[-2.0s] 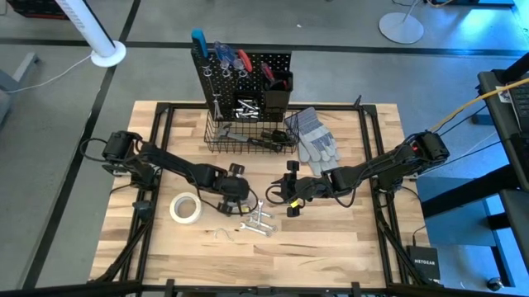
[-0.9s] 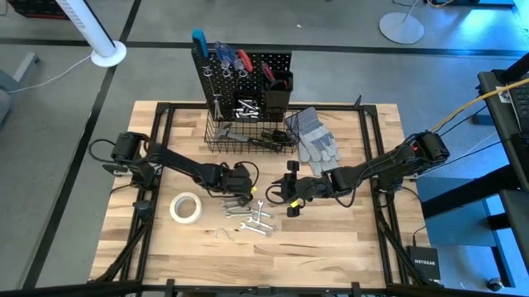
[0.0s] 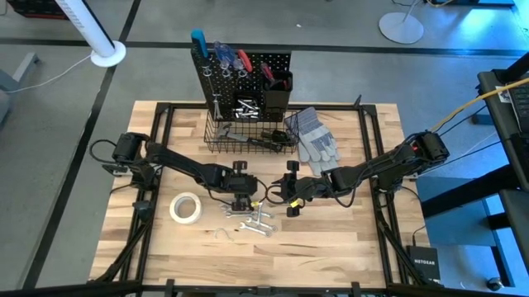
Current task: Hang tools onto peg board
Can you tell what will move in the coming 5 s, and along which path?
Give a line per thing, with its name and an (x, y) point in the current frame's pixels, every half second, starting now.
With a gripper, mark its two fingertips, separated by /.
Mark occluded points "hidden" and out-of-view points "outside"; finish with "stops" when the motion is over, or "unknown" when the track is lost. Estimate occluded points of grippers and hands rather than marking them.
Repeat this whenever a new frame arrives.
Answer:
robot's left gripper: (251, 184)/(251, 189) (248, 179)/(251, 185) (245, 181)/(250, 188) (247, 182)/(249, 187) (249, 183)/(249, 183) (250, 187)/(250, 187) (237, 189)/(237, 189) stops

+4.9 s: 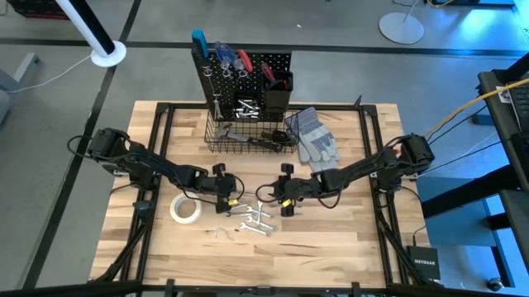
small silver wrench: (246, 194) (246, 194) (246, 194) (246, 194) (246, 194) (246, 193) (246, 189) (245, 181) (246, 172) (245, 169) (243, 169)
robot's left gripper: (234, 190)/(234, 190) (233, 191)/(233, 191) (233, 190)/(233, 190) (233, 190)/(233, 190) (234, 190)/(234, 190) (234, 189)/(234, 189) (235, 184)/(236, 190) (229, 174)/(231, 181) (222, 170)/(224, 178) (215, 163)/(216, 170) (225, 160)/(226, 169)
robot's right gripper: (269, 193)/(269, 186) (265, 195)/(263, 184) (261, 195)/(257, 188) (258, 193)/(254, 186) (256, 191)/(256, 190) (256, 189)/(256, 188) (257, 187)/(257, 187) (258, 181)/(258, 180) (261, 174)/(261, 173) (249, 167)/(249, 167) (243, 168)/(243, 168)

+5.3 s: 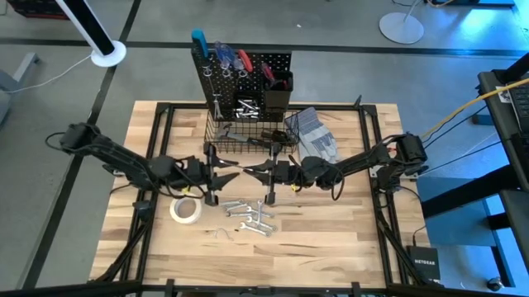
small silver wrench: (242, 168) (240, 168) (238, 168) (232, 159) (219, 142) (219, 137) (218, 131) (219, 130) (221, 130) (220, 129) (219, 123)
robot's left gripper: (238, 164)/(239, 173) (243, 164)/(243, 172) (243, 168)/(243, 168) (235, 157)/(235, 157) (219, 142)/(219, 142) (218, 135)/(218, 135) (217, 133)/(217, 133) (217, 132)/(217, 132) stops
robot's right gripper: (243, 169)/(243, 169) (244, 170)/(244, 169) (244, 170)/(244, 169) (245, 175)/(245, 169) (261, 182)/(261, 175) (263, 187)/(263, 180) stops

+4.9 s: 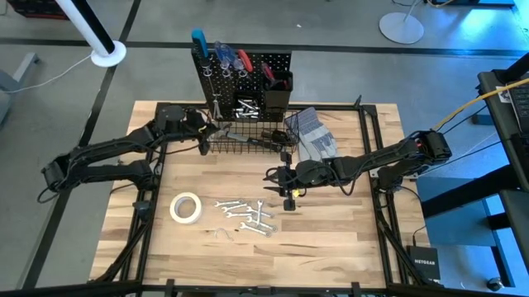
small silver wrench: (219, 125) (218, 116) (218, 111) stops
robot's left gripper: (219, 128)/(220, 128) (220, 121)/(220, 121) (222, 112)/(222, 113) (219, 106)/(220, 106) (217, 107)/(222, 111) (207, 115)/(211, 122) (212, 157)/(213, 165) (216, 187)/(216, 196) (225, 196)/(226, 204) (228, 194)/(229, 201) (230, 197)/(231, 205)
robot's right gripper: (264, 187)/(263, 180) (264, 187)/(263, 180) (264, 187)/(263, 180) (264, 187)/(264, 180) (265, 188)/(264, 180) (265, 188)/(264, 181) (265, 188)/(264, 181) (268, 199)/(267, 193) (272, 211)/(272, 204) stops

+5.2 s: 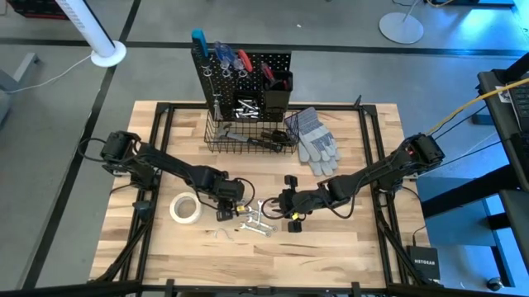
robot's left gripper: (231, 197)/(232, 204) (231, 196)/(232, 202) (230, 196)/(230, 197) (229, 191)/(229, 192) (224, 184)/(224, 184) (220, 202)/(220, 209) (221, 211)/(220, 218) (221, 212)/(221, 215) (222, 212)/(222, 213) (217, 195)/(217, 196) (211, 163)/(211, 164)

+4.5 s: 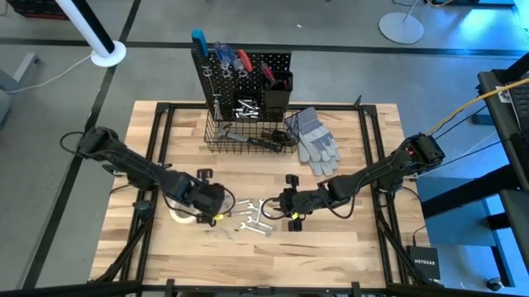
small silver wrench: hidden hidden (212, 140) (212, 135) (212, 131) (212, 127) (212, 123) (212, 119) (213, 113) (216, 110) (217, 110)
robot's left gripper: (217, 195)/(217, 196) (211, 163)/(211, 164) (209, 135)/(210, 137) (215, 132)/(215, 133) (214, 132)/(215, 133) (209, 130)/(210, 131) (210, 130)/(210, 131) (209, 126)/(209, 126) (208, 117)/(209, 118) (211, 116)/(213, 117) (213, 118)/(219, 123)

